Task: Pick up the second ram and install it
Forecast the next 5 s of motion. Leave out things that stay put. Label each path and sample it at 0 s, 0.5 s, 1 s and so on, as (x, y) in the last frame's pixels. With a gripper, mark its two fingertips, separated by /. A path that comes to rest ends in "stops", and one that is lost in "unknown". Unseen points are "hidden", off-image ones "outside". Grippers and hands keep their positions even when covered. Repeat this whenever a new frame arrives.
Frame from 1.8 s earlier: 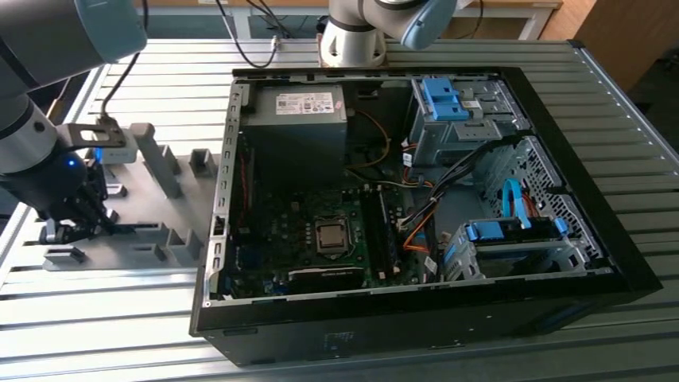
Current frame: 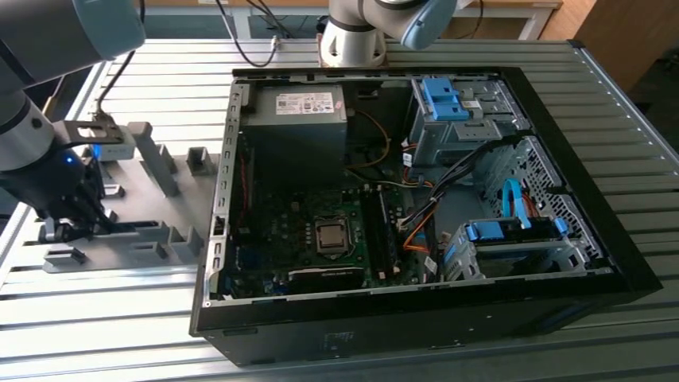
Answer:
RAM stick: (106, 229) (105, 228) (103, 226) (102, 225) (102, 225) (101, 224) (100, 223) (99, 221) (98, 220) stops
gripper: (108, 233)/(108, 236) (107, 232)/(106, 235) (106, 231)/(105, 233) (105, 230)/(104, 233) (105, 230)/(104, 232) (104, 229)/(103, 232) (103, 228)/(102, 231) (102, 227)/(101, 229) (100, 225)/(99, 228) stops

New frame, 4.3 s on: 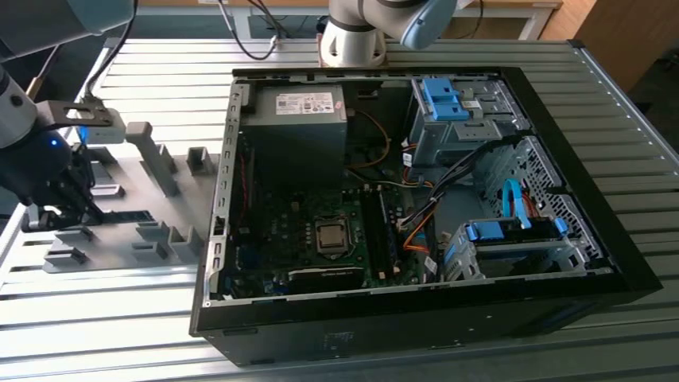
RAM stick: (98, 219) (96, 217) (95, 215) (93, 213) (92, 212) (91, 210) (90, 209) (89, 208) stops
gripper: (99, 224)/(98, 227) (97, 222)/(96, 225) (95, 221)/(94, 223) (94, 219)/(93, 222) (92, 218)/(91, 221) (91, 217)/(90, 219) (90, 215)/(89, 218) (89, 214)/(88, 217) stops

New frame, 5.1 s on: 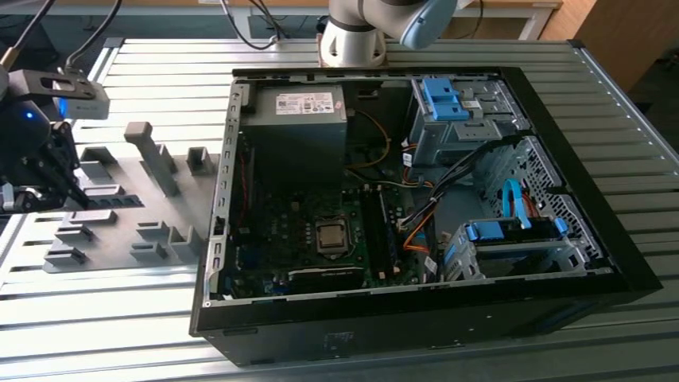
RAM stick: (86, 204) (85, 203) (84, 202) (83, 200) (82, 199) (81, 198) (81, 197) (79, 195) (77, 193) (74, 189) (71, 184)
gripper: (85, 210)/(84, 213) (84, 210)/(83, 213) (83, 209)/(82, 212) (81, 207)/(80, 210) (80, 206)/(79, 209) (79, 205)/(78, 208) (78, 204)/(77, 207) (77, 203)/(76, 206) (74, 200)/(73, 203) (70, 196)/(69, 199) (66, 192)/(65, 194)

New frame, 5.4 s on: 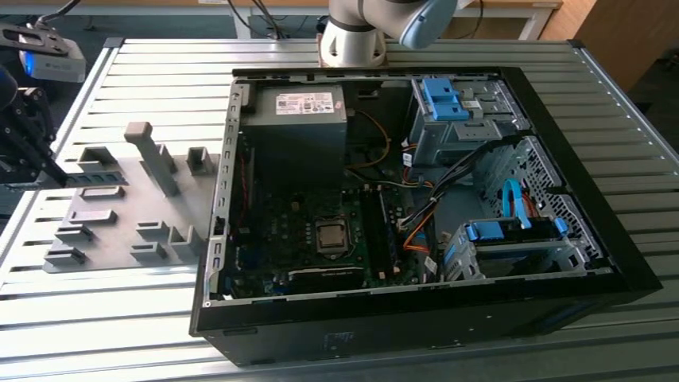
RAM stick: (68, 180) (64, 175) (61, 171) (58, 167) (57, 164) (54, 160) (51, 156) (43, 148) (35, 140) (31, 133) (28, 130)
gripper: (62, 188)/(61, 191) (58, 184)/(57, 187) (54, 180)/(53, 183) (50, 177)/(49, 179) (47, 173)/(46, 176) (44, 170)/(42, 173) (39, 165)/(38, 168) (33, 159)/(31, 162) (26, 152)/(24, 155) (18, 144)/(16, 147) (15, 141)/(13, 144)

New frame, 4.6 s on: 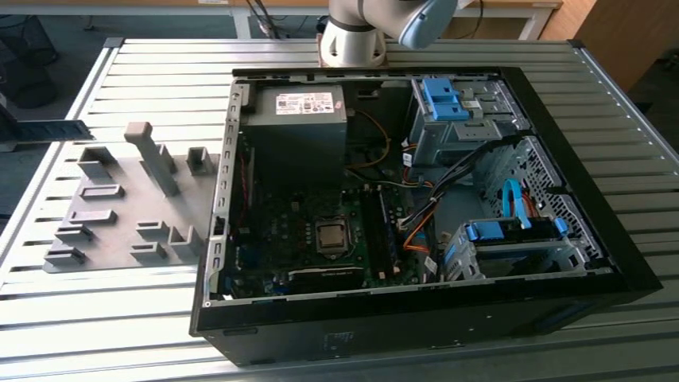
RAM stick: (30, 132) (28, 130) (28, 128) (33, 128) (38, 128) (42, 128) (46, 128) (49, 128) (53, 127) (57, 127) (61, 127)
gripper: (16, 142)/(15, 145) (15, 141)/(13, 144) (17, 141)/(16, 144) (22, 141)/(21, 144) (26, 141)/(25, 144) (31, 140)/(29, 144) (35, 140)/(33, 143) (38, 140)/(37, 143) (43, 140)/(41, 143) (46, 140)/(45, 143) (51, 140)/(49, 143)

